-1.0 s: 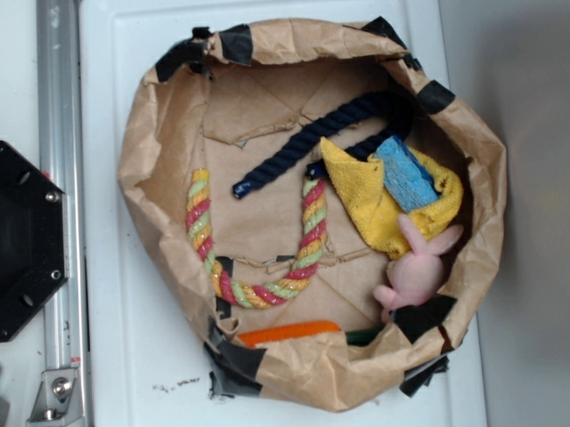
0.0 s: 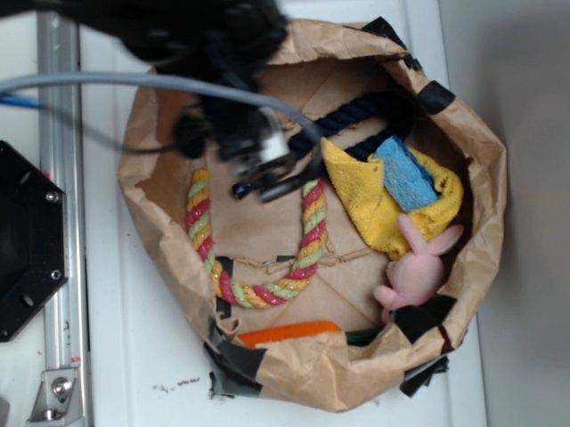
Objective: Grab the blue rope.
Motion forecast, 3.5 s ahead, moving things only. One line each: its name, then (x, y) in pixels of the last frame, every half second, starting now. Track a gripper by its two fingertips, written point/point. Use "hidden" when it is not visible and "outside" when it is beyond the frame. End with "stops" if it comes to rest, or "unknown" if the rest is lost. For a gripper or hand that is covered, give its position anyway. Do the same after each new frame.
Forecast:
dark blue rope: (340, 135) (340, 135) (341, 133) (343, 131) (345, 127) (345, 125) (333, 125) (294, 149)
black robot gripper: (256, 171)/(239, 126) (285, 193)/(283, 140) (307, 172)/(303, 119) (326, 144)/(317, 97) (338, 136)/(332, 102) (345, 130)/(342, 108) (333, 133)/(331, 112) (297, 153)/(294, 132)

